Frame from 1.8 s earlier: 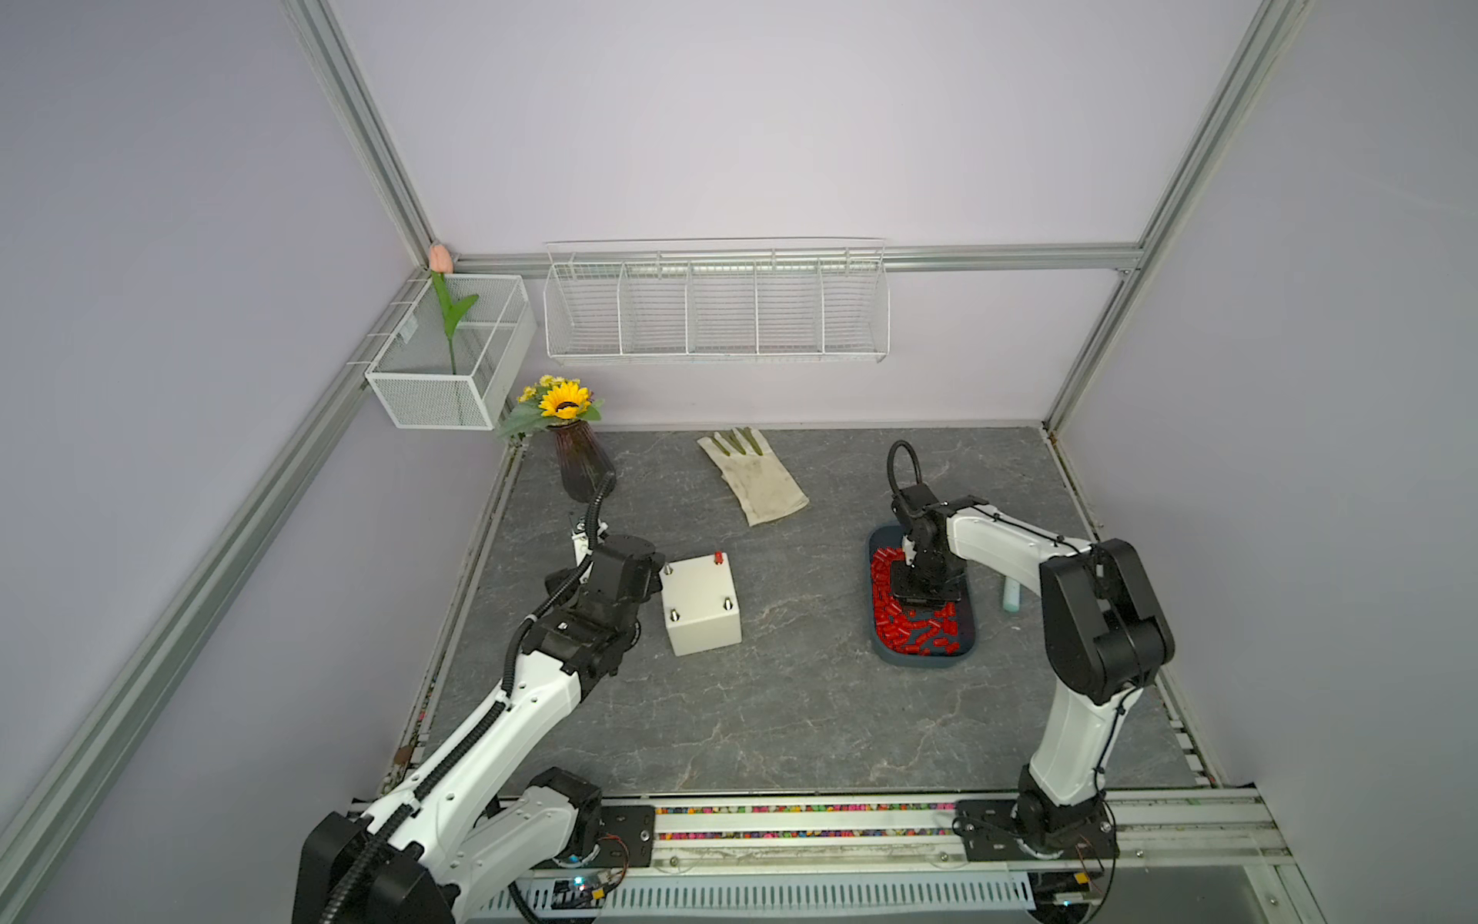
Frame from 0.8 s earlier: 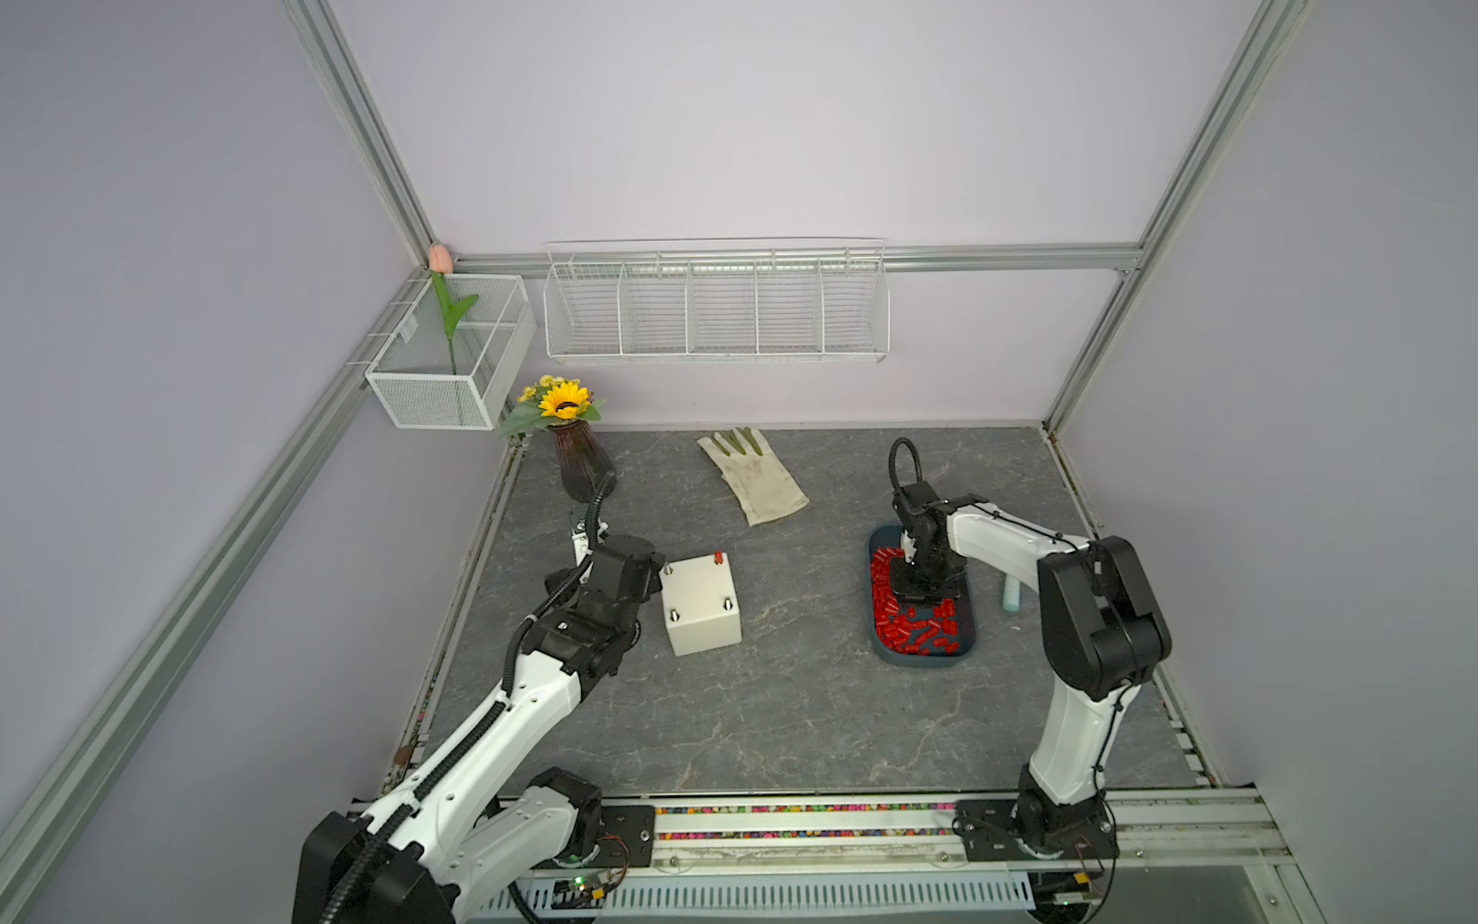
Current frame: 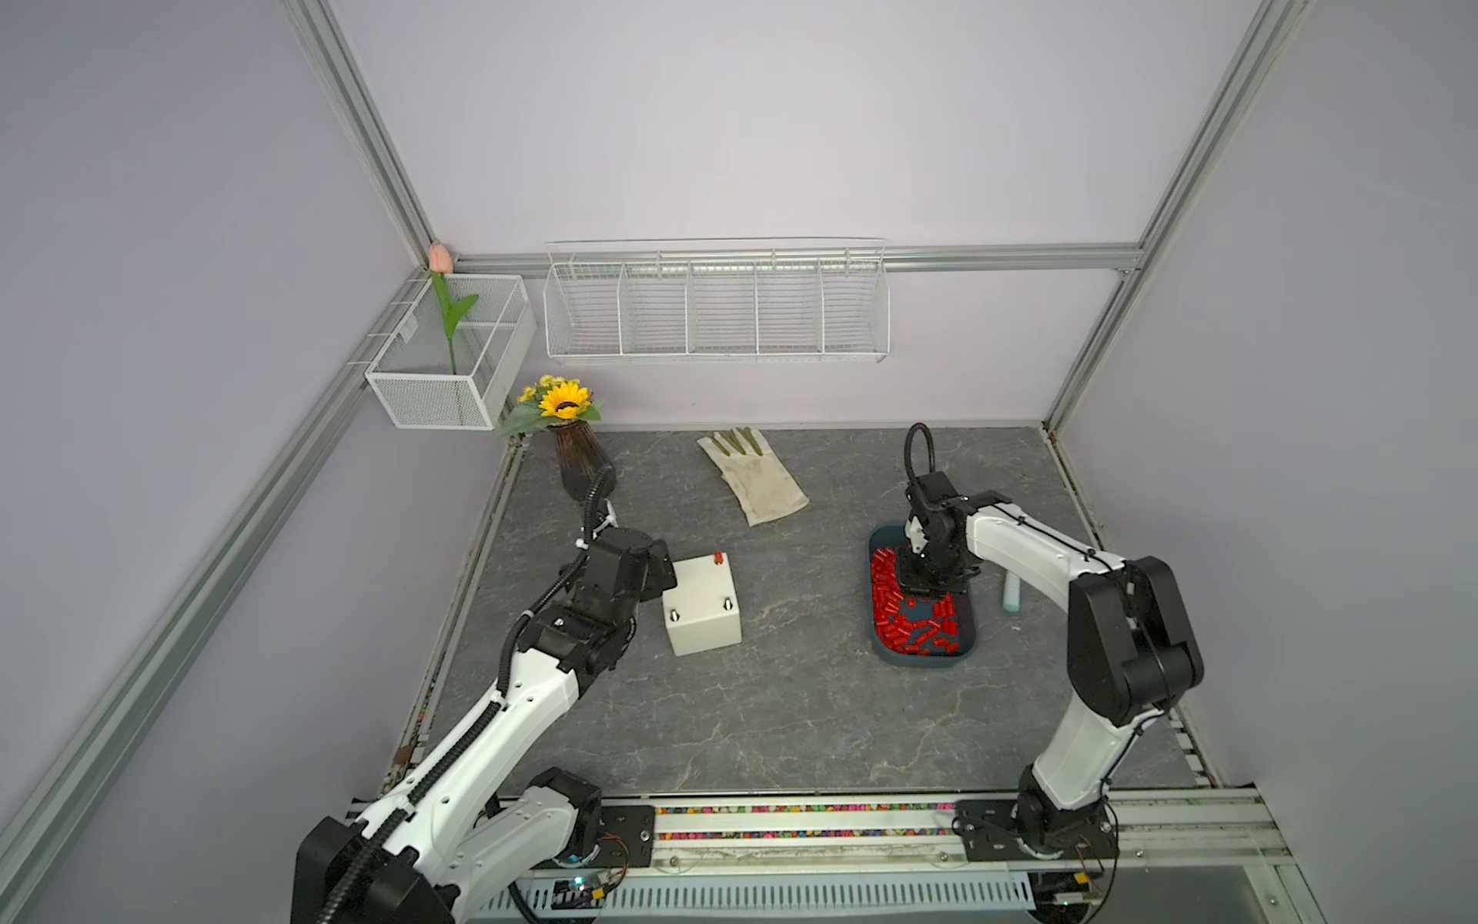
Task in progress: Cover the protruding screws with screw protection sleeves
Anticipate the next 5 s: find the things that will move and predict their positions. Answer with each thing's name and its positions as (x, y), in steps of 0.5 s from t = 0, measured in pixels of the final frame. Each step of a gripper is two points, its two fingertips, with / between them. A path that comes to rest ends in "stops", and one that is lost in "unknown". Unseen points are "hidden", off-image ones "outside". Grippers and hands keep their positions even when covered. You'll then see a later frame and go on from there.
robot's left gripper: (593, 563)/(655, 547) (618, 557)/(677, 540) (627, 558)/(685, 541) (626, 558)/(684, 541) (623, 557)/(682, 540) (621, 558)/(681, 540) (620, 558)/(679, 540) (617, 557)/(676, 539) (614, 557)/(674, 539) (599, 560)/(660, 539) (570, 572)/(630, 544)

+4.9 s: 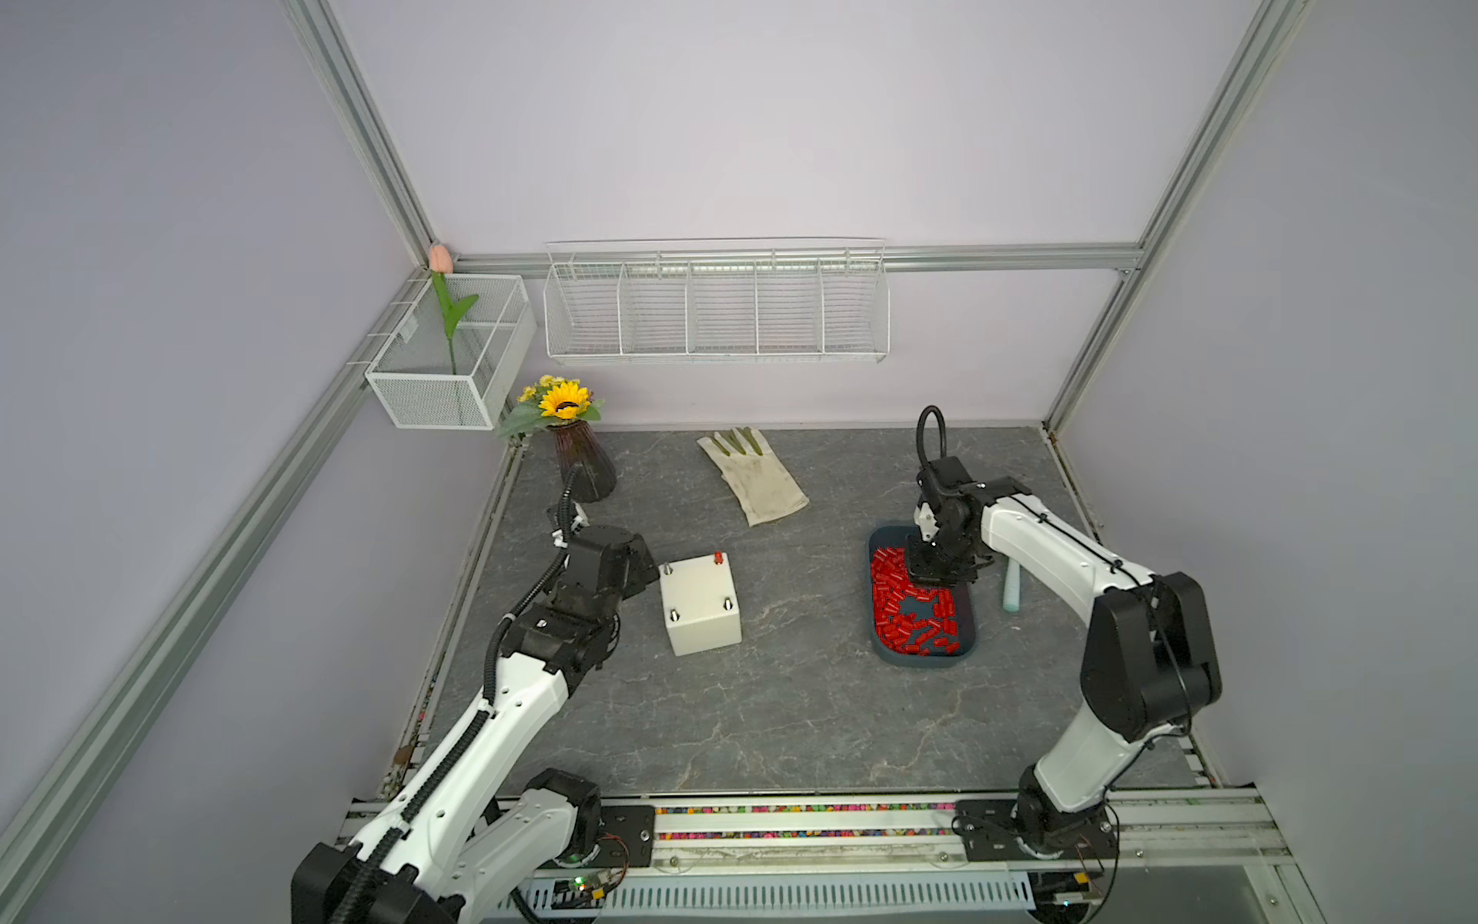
robot's right gripper: (915, 585)/(920, 585) (905, 567)/(911, 567) (869, 544)/(875, 543) (801, 551)/(806, 549) (761, 570)/(766, 568) (741, 588)/(746, 586) (732, 596)/(737, 594) stops

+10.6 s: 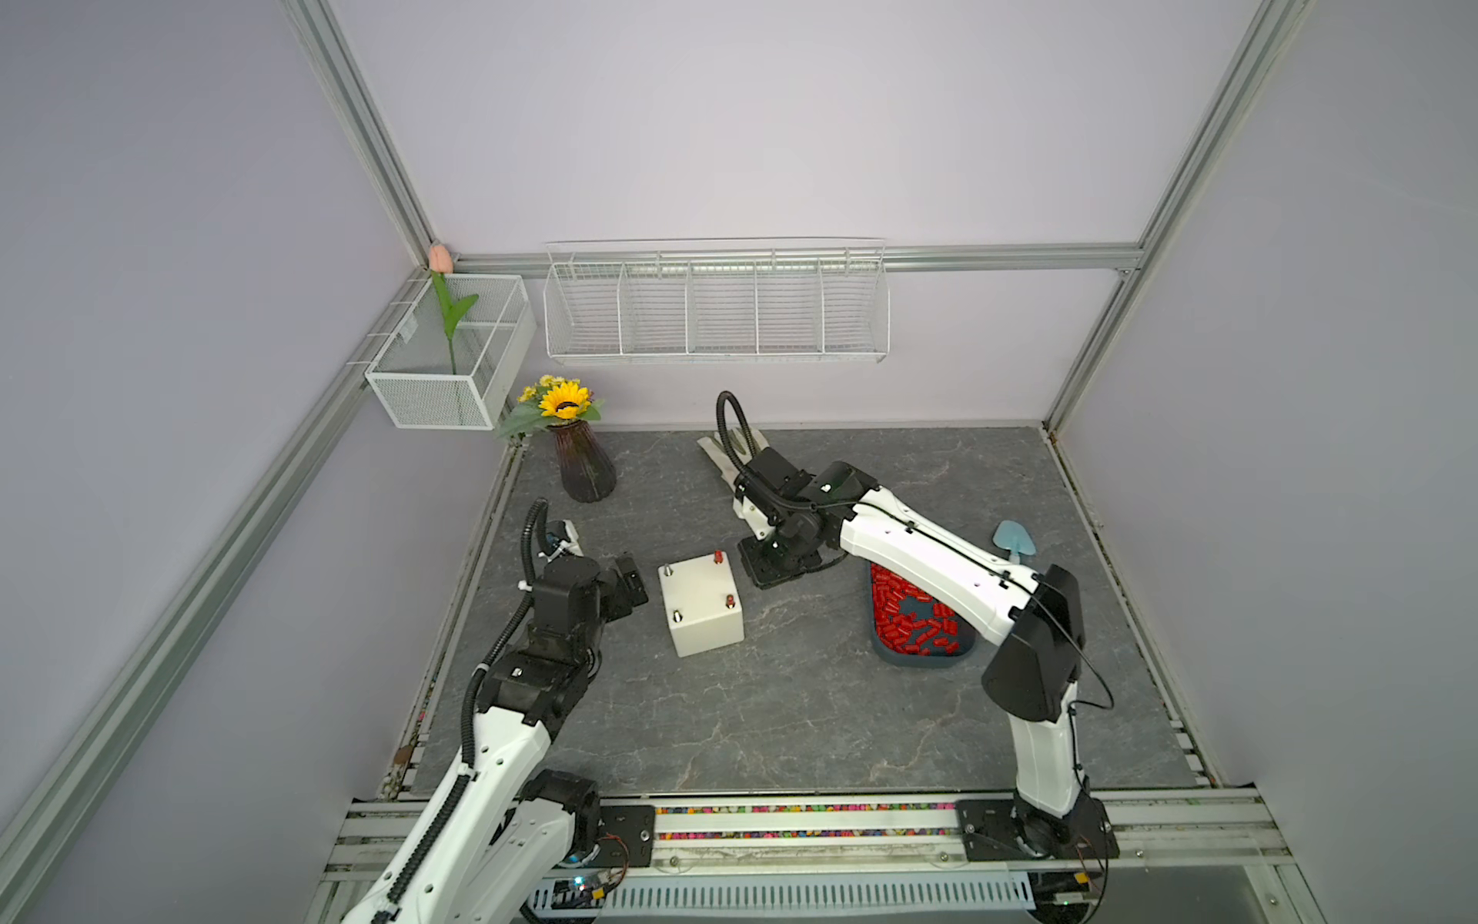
robot's left gripper: (568, 579)/(629, 557) (576, 568)/(636, 547) (595, 562)/(653, 544) stops
robot's right gripper: (753, 579)/(763, 576) (850, 556)/(868, 555) (916, 592)/(933, 594) (911, 595)/(924, 598) (899, 587)/(908, 587) stops

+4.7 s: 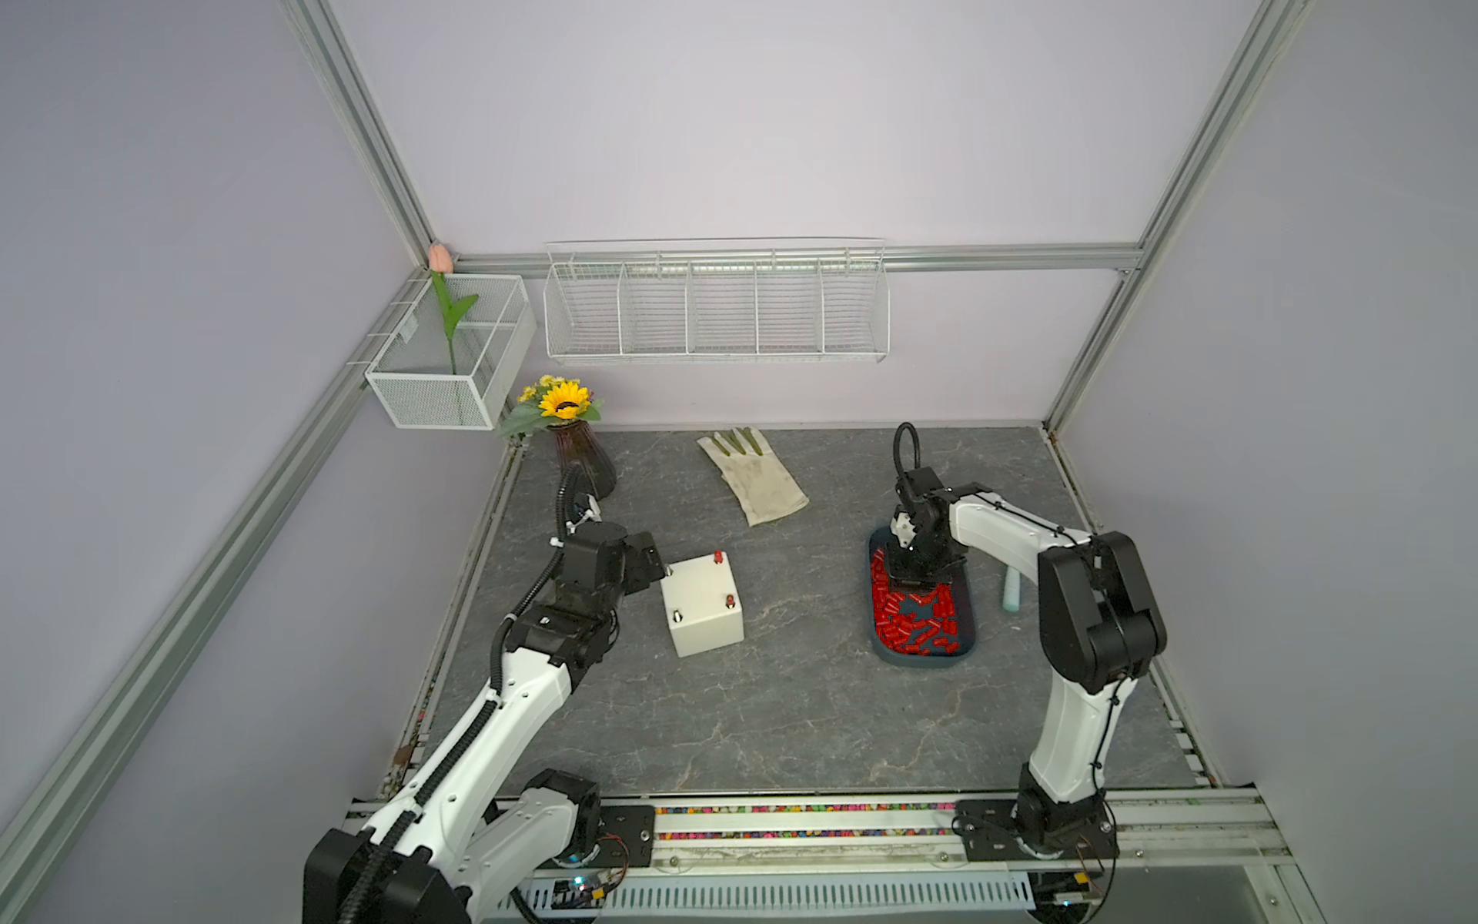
robot's left gripper: (586, 559)/(646, 539) (586, 559)/(646, 539) (586, 558)/(646, 538) (586, 558)/(646, 538) (595, 559)/(654, 541) (647, 534)/(706, 524) (724, 530)/(777, 527) (814, 523)/(851, 522) (866, 538)/(893, 538) (886, 546)/(906, 545) (896, 549)/(913, 549)

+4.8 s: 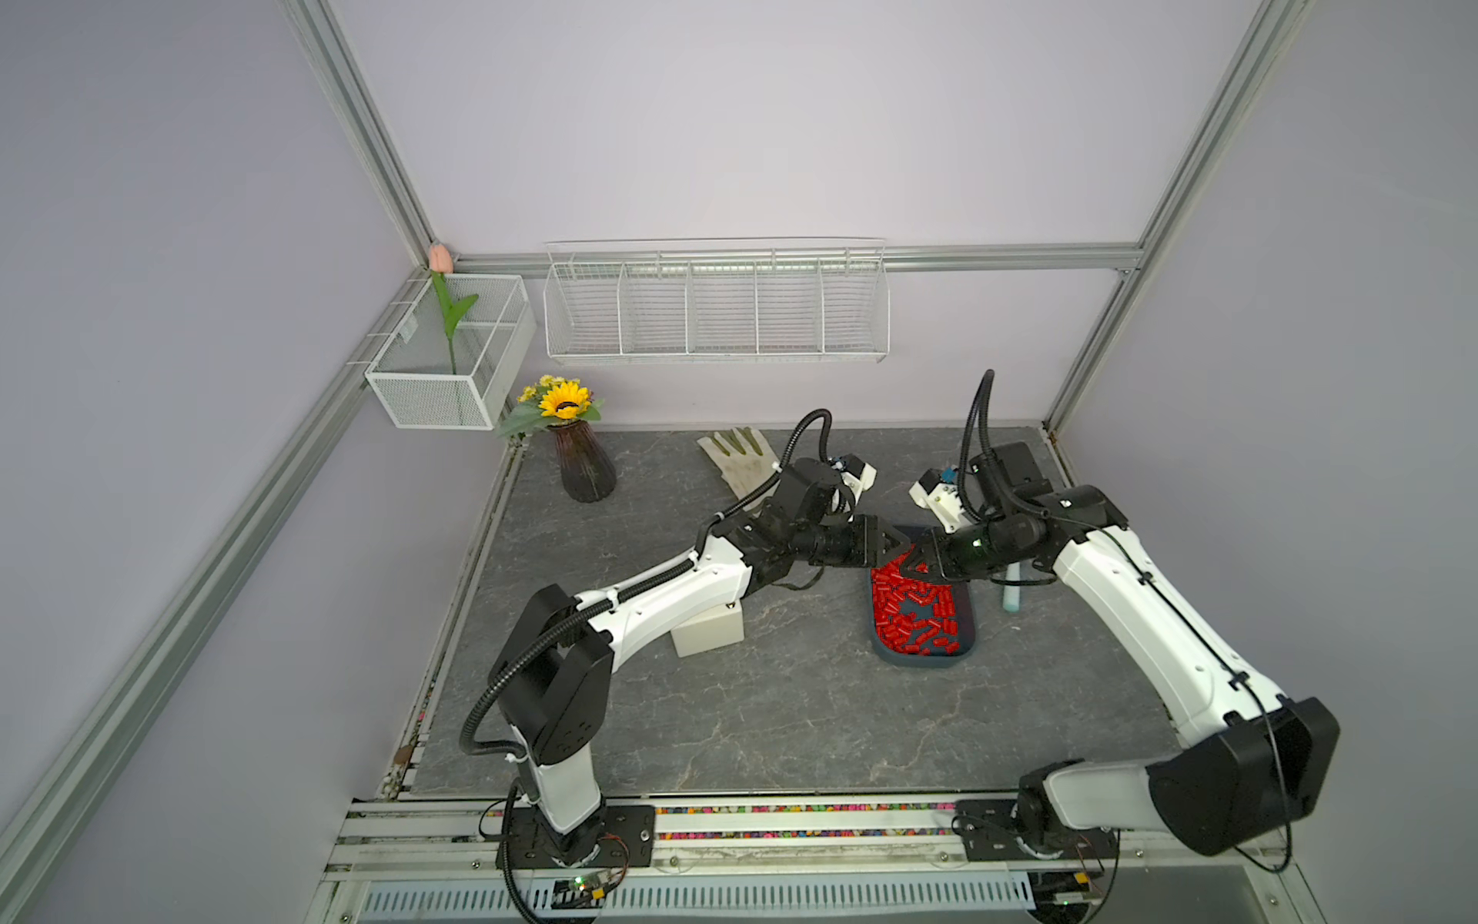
red screw sleeve: (903, 568) (903, 561) (903, 559) (903, 557) (905, 555) (907, 554) (909, 553) (910, 552) (910, 553) (880, 529) (829, 487)
robot's left gripper: (893, 547)/(911, 547) (899, 548)/(914, 548) (903, 548)/(914, 547) (902, 550)/(913, 550) (905, 551)/(912, 551) (908, 552)/(911, 552) (909, 552)/(911, 552) (909, 554)/(911, 554) (908, 561)/(911, 561) (890, 560)/(908, 559) (805, 495)/(827, 491)

